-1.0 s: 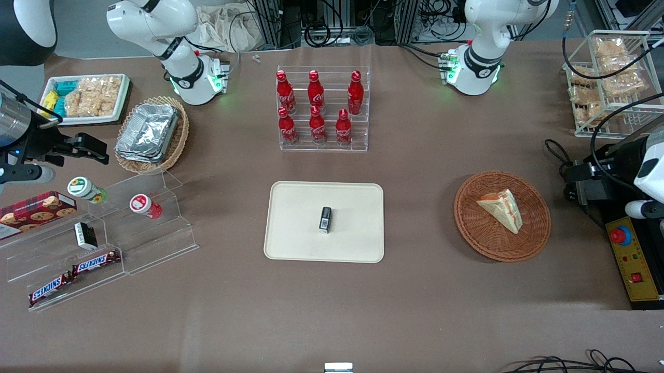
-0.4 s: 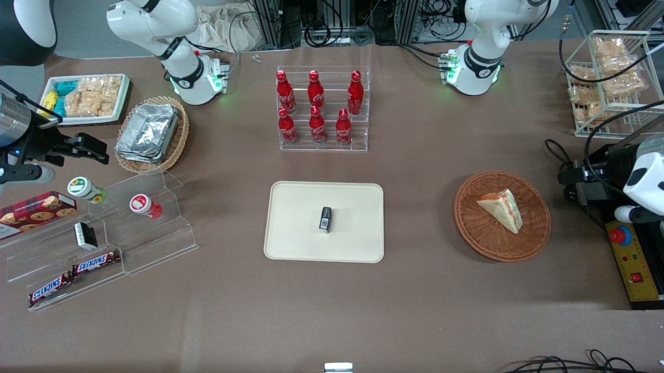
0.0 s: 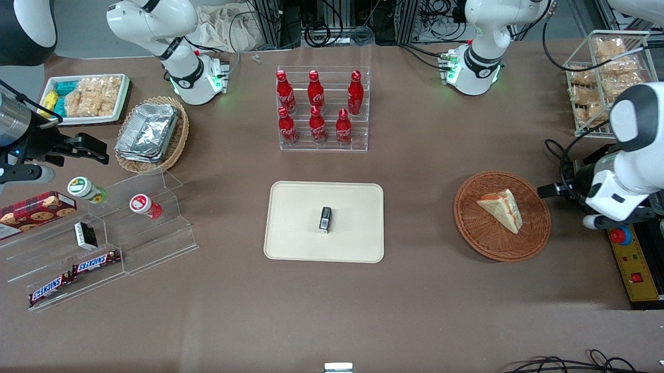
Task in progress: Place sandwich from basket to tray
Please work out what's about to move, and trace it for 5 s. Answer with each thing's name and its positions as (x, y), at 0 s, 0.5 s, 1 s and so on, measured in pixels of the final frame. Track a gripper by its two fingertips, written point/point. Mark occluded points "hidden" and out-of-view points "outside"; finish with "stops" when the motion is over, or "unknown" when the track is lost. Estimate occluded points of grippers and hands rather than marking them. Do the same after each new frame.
triangular sandwich: (502, 209) (502, 209) (502, 210) (501, 211) (502, 210) (502, 209) (503, 208) (503, 206) (507, 200) (511, 185) (429, 185)
gripper: (540, 195)/(573, 188) (521, 206)/(545, 193) (511, 216)/(530, 200) (509, 220)/(527, 204) (508, 221)/(527, 205) (509, 221)/(528, 204) (506, 219)/(523, 202) (506, 216)/(517, 205) (513, 206)/(517, 202) (516, 186)/(523, 182) (426, 188)/(434, 186)

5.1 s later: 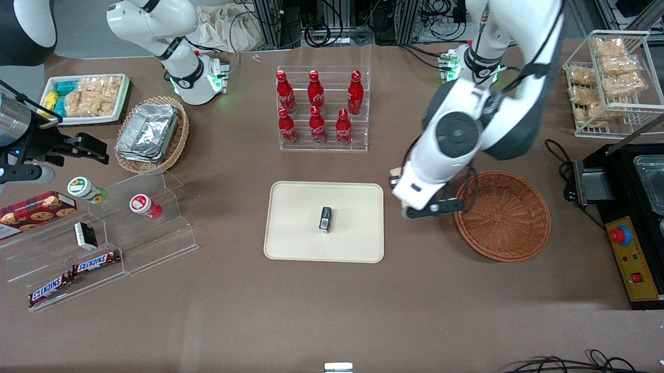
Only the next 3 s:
triangular sandwich: (408, 185) hidden hidden hidden (371, 217) stops
gripper: (406, 193)/(414, 192) (371, 215)/(380, 214) (368, 218)/(381, 217) (359, 219)/(387, 216) (379, 213)/(410, 210) (456, 191)/(492, 188) (526, 195)/(565, 186)

